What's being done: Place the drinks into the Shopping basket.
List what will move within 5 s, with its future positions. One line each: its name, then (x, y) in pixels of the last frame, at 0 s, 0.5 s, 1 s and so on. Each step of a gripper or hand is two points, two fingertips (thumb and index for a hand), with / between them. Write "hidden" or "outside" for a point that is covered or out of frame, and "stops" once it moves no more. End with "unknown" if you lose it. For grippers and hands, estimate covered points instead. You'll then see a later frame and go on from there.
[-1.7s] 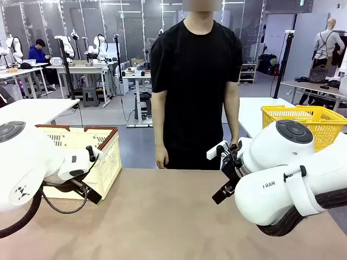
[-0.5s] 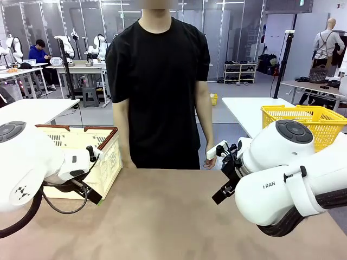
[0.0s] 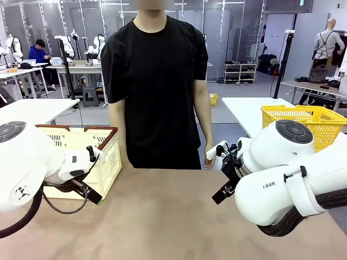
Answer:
green soda can: hidden hidden hidden hidden hidden hidden hidden hidden hidden (236, 93) (235, 154)
hand on the left: (133, 169)/(129, 174) (136, 169)/(133, 175) (140, 169)/(136, 175) (142, 170)/(138, 176) (149, 170)/(145, 176) (152, 170)/(149, 177) (155, 169)/(152, 176) (162, 168)/(158, 174) (189, 144)/(189, 150) (211, 106)/(216, 110) (232, 145)/(234, 156)
hand on the right: (205, 161)/(204, 167) outside outside outside outside outside (270, 112)/(279, 110) (278, 118)/(287, 117) (272, 95)/(282, 92) (232, 80)/(245, 82) (207, 118)/(214, 125)
robot's left gripper: (99, 203)/(81, 191) (101, 200)/(83, 188) (116, 175)/(91, 169) (129, 166)/(101, 166) (127, 170)/(99, 168) (102, 176)/(75, 173) (72, 185)/(45, 184) (66, 194)/(41, 192) stops
robot's right gripper: (234, 187)/(217, 200) (236, 179)/(217, 192) (227, 160)/(199, 169) (221, 159)/(191, 163) (224, 161)/(194, 166) (254, 171)/(226, 178) (273, 184)/(245, 185) (277, 196)/(249, 194) stops

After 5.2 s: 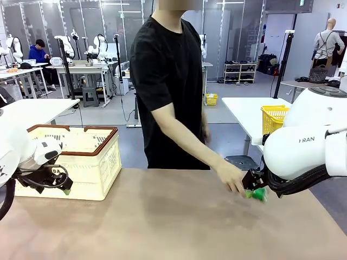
green soda can: (250, 191) (264, 208) (275, 221) (276, 220) (277, 220) (277, 220) (277, 220) (277, 220) (277, 220) (277, 220) (276, 217)
green soda can: hidden hidden hidden hidden hidden hidden hidden (286, 101) (245, 106) (203, 111) (194, 113)
hand on the left: (247, 179)/(245, 195) (248, 178)/(245, 193) (234, 173)/(230, 186) (179, 165)/(176, 170) (183, 166)/(181, 170) (171, 165)/(168, 169) (161, 165)/(159, 169) (157, 166)/(154, 172) (173, 139)/(174, 147) (189, 113)/(195, 121) (192, 108)/(199, 118)
hand on the right: (205, 140)/(208, 146) (207, 137)/(208, 144) (212, 137)/(213, 144) (224, 140)/(227, 146) (240, 125)/(246, 127) (276, 117)/(284, 119) (277, 114)/(286, 114) (282, 96)/(290, 88) (243, 99)/(251, 100) (205, 101)/(212, 111) (203, 115)/(208, 125)
robot's right gripper: (277, 196)/(249, 195) (277, 196)/(249, 195) (277, 196)/(249, 195) (277, 196)/(249, 195) (280, 194)/(254, 198) (299, 192)/(280, 205) (298, 192)/(284, 209) (295, 203)/(285, 221) (289, 208)/(281, 226) (283, 213)/(274, 228) (281, 218)/(275, 227)

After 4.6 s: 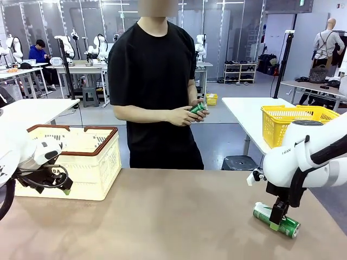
green soda can: (277, 220) (276, 216) (275, 213) (272, 206) (262, 190) (230, 187) (207, 194) (191, 201) (186, 208) stops
green soda can: (195, 112) (194, 114) (194, 116) (195, 118) (202, 116) (202, 116) (188, 119) (178, 121) (176, 122) hidden hidden
hand on the left: (192, 107)/(199, 116) (192, 109)/(199, 119) (192, 110)/(199, 121) (194, 111)/(200, 123) (202, 110)/(205, 121) (202, 110)/(205, 122) (189, 113)/(192, 125) (179, 116)/(182, 127) (175, 118)/(177, 129) stops
hand on the right: (197, 102)/(204, 113) (205, 118)/(209, 128) (213, 135)/(214, 142) (220, 148)/(218, 153) (222, 147)/(221, 153) outside outside outside outside outside outside
robot's right gripper: (283, 214)/(274, 229) (281, 219)/(276, 227) (277, 222)/(277, 223) (278, 206)/(268, 213) (271, 191)/(257, 198) (236, 188)/(223, 195) (209, 191)/(197, 198) (197, 203)/(186, 211) (191, 209)/(181, 217) (192, 207)/(177, 218) (194, 198)/(178, 212)

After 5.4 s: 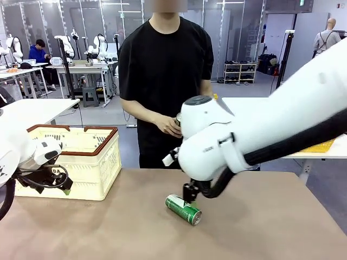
green soda can: (179, 123) (183, 124) (184, 124) (185, 125) (186, 127) (190, 133) (203, 165) (208, 184) stops
hand on the left: (177, 118)/(182, 130) (180, 118)/(185, 130) (181, 118)/(187, 130) (181, 119)/(187, 131) (183, 121)/(189, 133) (185, 126)/(192, 138) (197, 156)/(204, 169) (202, 173)/(208, 188) (192, 160)/(191, 167) (185, 160)/(183, 164) (177, 162)/(175, 167)
hand on the right: outside outside (212, 150)/(210, 155) (211, 150)/(210, 156) (212, 150)/(210, 156) (212, 150)/(211, 156) (214, 145)/(213, 150) (214, 142)/(214, 147) (223, 141)/(223, 146) (228, 141)/(228, 147) (231, 143)/(230, 148)
robot's left gripper: (66, 194)/(41, 191) (66, 194)/(41, 191) (66, 194)/(41, 191) (67, 194)/(43, 192) (97, 197)/(74, 195) (143, 197)/(119, 196) (170, 190)/(146, 194) (173, 194)/(149, 196) (153, 203)/(128, 204) (126, 207)/(99, 210) (129, 207)/(102, 210)
robot's right gripper: (209, 189)/(194, 205) (267, 189)/(254, 208) (287, 189)/(275, 208) stops

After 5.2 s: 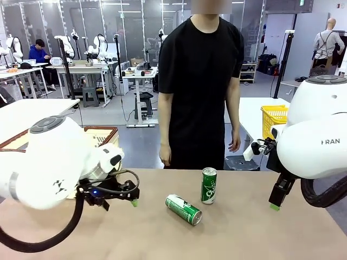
hand on the left: (170, 161)/(168, 166) (159, 159)/(157, 165) (146, 158)/(143, 164) (141, 158)/(139, 164) outside outside outside outside outside outside outside
hand on the right: (230, 145)/(229, 150) (220, 147)/(220, 152) (208, 144)/(207, 149) (201, 141)/(201, 146) (201, 141)/(201, 145) (202, 140)/(202, 145) (238, 128)/(242, 130) (285, 114)/(295, 113) (289, 110)/(298, 108) (291, 100)/(298, 101) (288, 82)/(286, 98)
robot's left gripper: (135, 205)/(109, 208) (164, 194)/(140, 198) (173, 193)/(150, 196) (174, 194)/(150, 198) (189, 197)/(164, 208) (194, 193)/(171, 206) (193, 195)/(172, 209) (193, 197)/(173, 211) (191, 201)/(174, 214) (187, 205)/(179, 210) (189, 203)/(178, 212)

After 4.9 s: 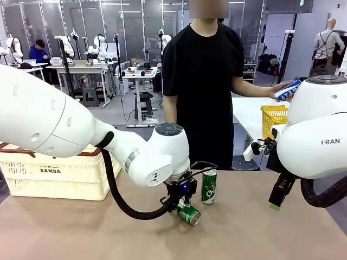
green soda can: (184, 210) (191, 207) (183, 188) (177, 188) (173, 185) (147, 163) (100, 141) (80, 132) (80, 133) (73, 129) (77, 134)
blue drink can: (288, 90) (262, 95) (236, 113) (220, 115) (198, 119) (187, 116) (179, 115) (171, 115) (174, 114) stops
hand on the left: outside outside (226, 114)/(232, 123) (215, 112)/(223, 119) (194, 115)/(202, 121) (185, 112)/(191, 118) (176, 112)/(183, 117) (168, 112)/(175, 116) (171, 110)/(178, 115) stops
hand on the right: (293, 81)/(290, 98) (268, 87)/(268, 100) (239, 103)/(245, 115) (223, 112)/(229, 122) (218, 143)/(218, 149) (210, 143)/(209, 149) (201, 142)/(200, 147) (192, 140)/(191, 145) (193, 140)/(193, 145) stops
robot's left gripper: (189, 203)/(177, 212) (196, 200)/(183, 208) (192, 181)/(174, 187) (186, 181)/(168, 185) (186, 182)/(168, 186) (156, 156)/(139, 161) (99, 133)/(80, 137) (89, 129)/(71, 132) (90, 131)/(72, 133) (83, 127)/(67, 128) (83, 133)/(70, 132)

